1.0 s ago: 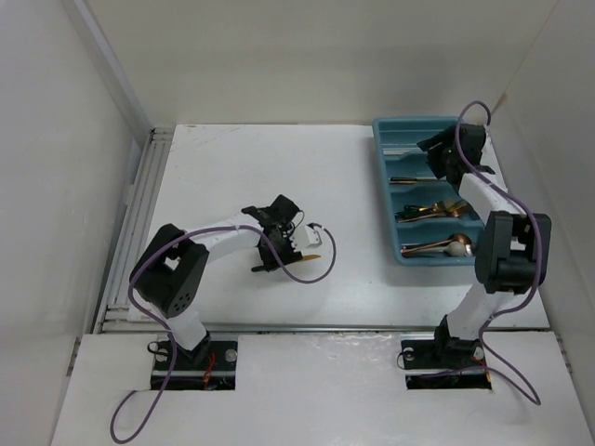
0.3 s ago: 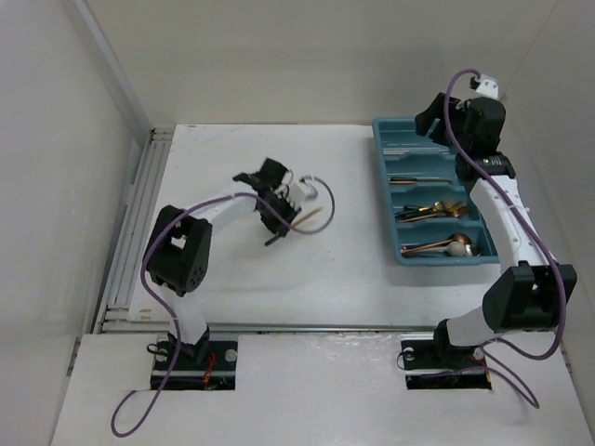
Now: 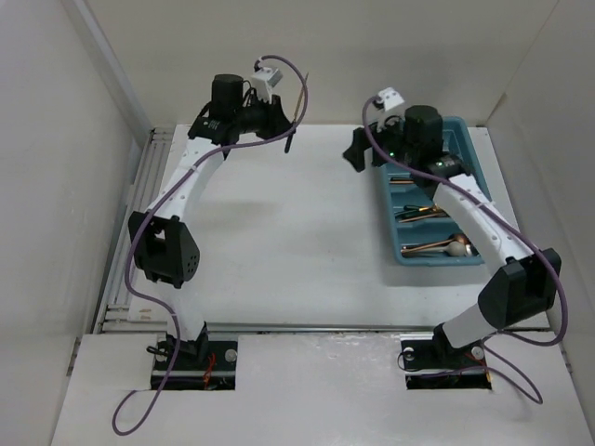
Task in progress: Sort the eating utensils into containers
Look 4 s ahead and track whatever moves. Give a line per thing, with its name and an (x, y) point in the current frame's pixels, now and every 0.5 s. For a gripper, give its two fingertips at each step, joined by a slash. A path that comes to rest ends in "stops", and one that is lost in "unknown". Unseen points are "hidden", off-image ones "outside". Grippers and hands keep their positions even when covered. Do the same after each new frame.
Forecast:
gold knife with dark handle: (297, 113) (309, 114) (327, 121) (394, 153) (422, 178) stops
robot's left gripper: (293, 129)/(296, 130) (309, 128)/(312, 128) (312, 132)/(316, 132) (275, 146)/(306, 149) (262, 157)/(293, 161) (258, 156)/(290, 160) (206, 150)/(242, 149) (215, 153)/(251, 153) (220, 155)/(255, 155)
robot's right gripper: (346, 153)/(371, 140) (302, 157)/(318, 148) (303, 146)/(305, 145) (401, 147)/(403, 149) (422, 160)/(423, 164) (418, 118)/(435, 138) (527, 133)/(570, 147) (585, 177)/outside (577, 171)/outside

